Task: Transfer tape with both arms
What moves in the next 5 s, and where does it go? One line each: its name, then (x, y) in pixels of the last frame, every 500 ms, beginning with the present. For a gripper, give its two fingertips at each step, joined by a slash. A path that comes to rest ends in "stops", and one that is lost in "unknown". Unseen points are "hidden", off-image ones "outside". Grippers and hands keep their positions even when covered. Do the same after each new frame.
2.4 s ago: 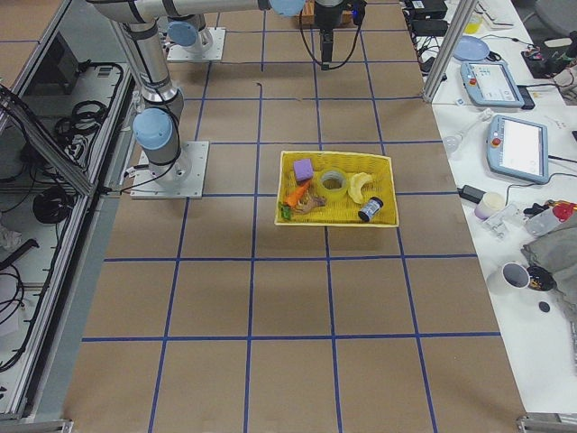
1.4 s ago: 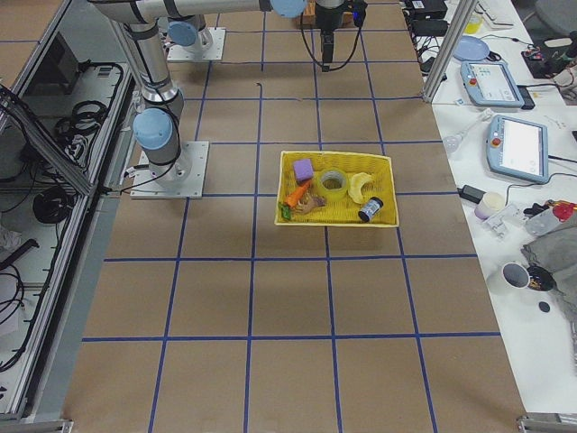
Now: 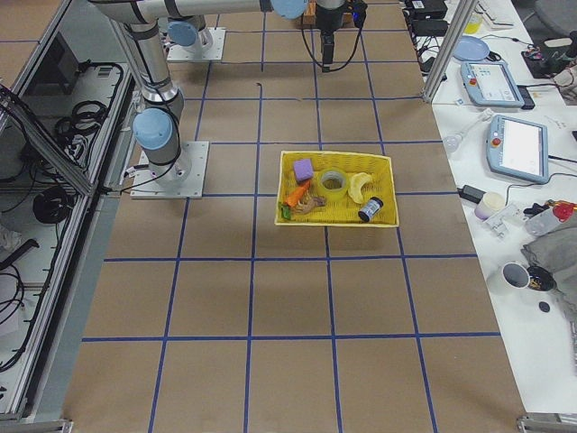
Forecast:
robot's right gripper: (324, 54)/(326, 72) (324, 54)/(326, 72) (324, 54)/(325, 72) (325, 55)/(326, 72) (326, 55)/(327, 73) (327, 55)/(328, 73) (330, 62)/(331, 80) (335, 101)/(340, 122) (334, 159)/(344, 180) (331, 179)/(340, 198) (333, 187)/(340, 203)

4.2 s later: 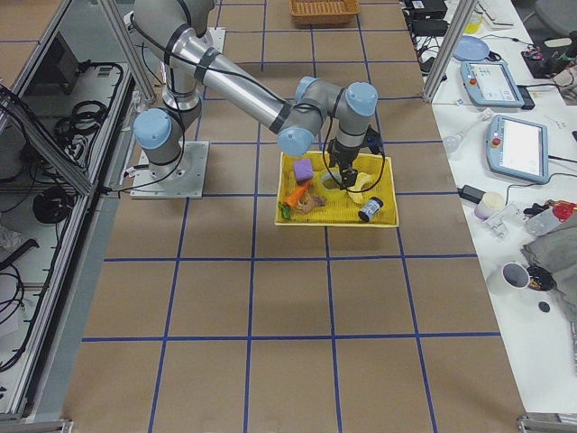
yellow tape roll: (333, 184) (333, 184) (333, 184) (336, 171) (343, 143) (343, 120) (324, 106) (305, 92) (295, 93) (291, 96) (291, 96)
robot's right gripper: (332, 170)/(342, 190) (331, 182)/(339, 200) (333, 188)/(339, 203) (337, 193)/(339, 197) (349, 167)/(350, 172) (351, 120)/(352, 125) (339, 95)/(340, 99) (308, 92)/(309, 95) (294, 98)/(295, 101) (292, 100)/(292, 104) (299, 91)/(301, 101)

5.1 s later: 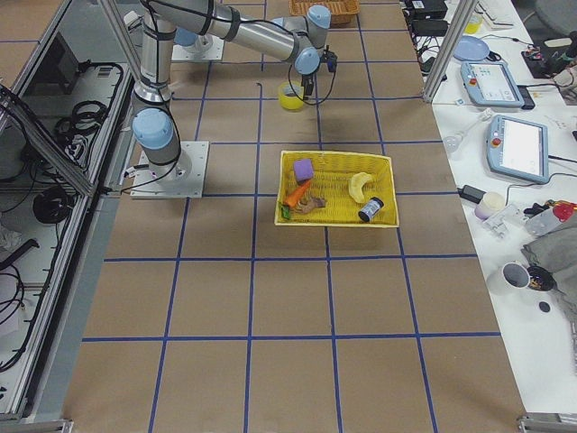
yellow tape roll: (291, 96) (291, 96) (291, 96) (291, 96) (291, 96) (291, 96) (291, 96) (292, 95) (293, 95) (295, 92) (303, 60)
robot's left gripper: outside outside outside/(304, 3) (300, 5)/(301, 16) (297, 35)/(298, 47) (299, 57)/(299, 69) (294, 70)/(294, 82) (290, 78)/(290, 90) (292, 83)/(293, 92) (296, 80)/(296, 83) (309, 41)/(309, 45)
robot's right gripper: (306, 83)/(307, 97) (317, 72)/(319, 87) (326, 68)/(327, 84) (329, 55)/(331, 72) (329, 48)/(333, 66) stops

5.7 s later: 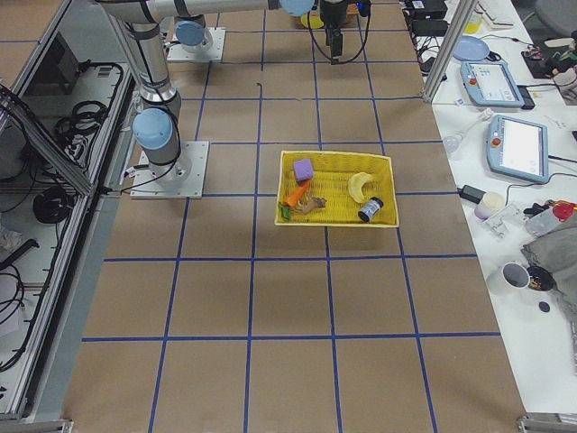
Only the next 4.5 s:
yellow tape roll: (314, 15) (317, 12) (320, 8) stops
robot's left gripper: outside outside outside outside/(317, 1) outside outside outside/(317, 2) outside/(305, 3) outside/(301, 4) outside/(299, 3)

